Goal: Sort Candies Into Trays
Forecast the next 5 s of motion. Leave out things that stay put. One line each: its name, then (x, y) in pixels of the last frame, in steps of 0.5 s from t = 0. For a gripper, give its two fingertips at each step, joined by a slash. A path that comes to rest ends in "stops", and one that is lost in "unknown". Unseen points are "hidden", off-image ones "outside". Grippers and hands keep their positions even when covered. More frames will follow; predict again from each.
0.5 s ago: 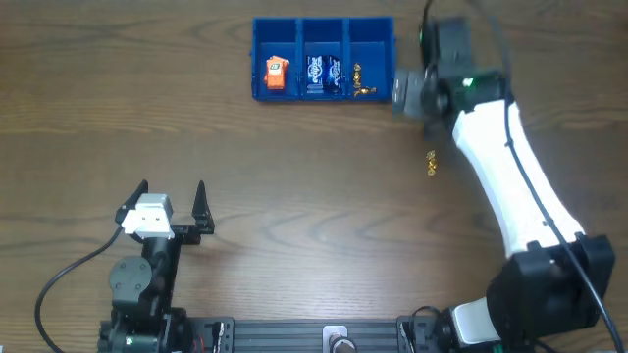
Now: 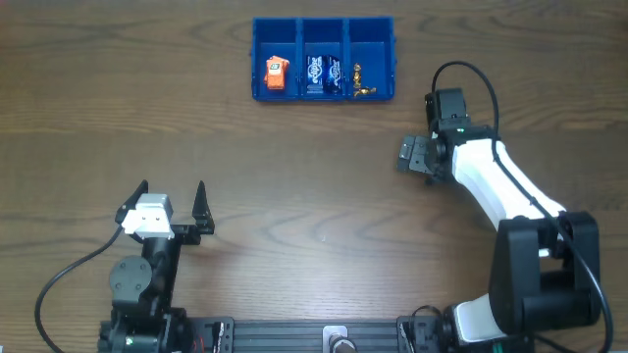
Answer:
robot's right gripper: (409, 156)/(453, 166) (412, 162)/(446, 171) (423, 164)/(436, 167) (425, 160)/(439, 164) (428, 162)/(434, 164) (396, 9)/(404, 10) (360, 37)/(374, 38) (367, 30)/(407, 30) (432, 160)/(485, 164) (440, 173)/(492, 177) (437, 177)/(489, 178)

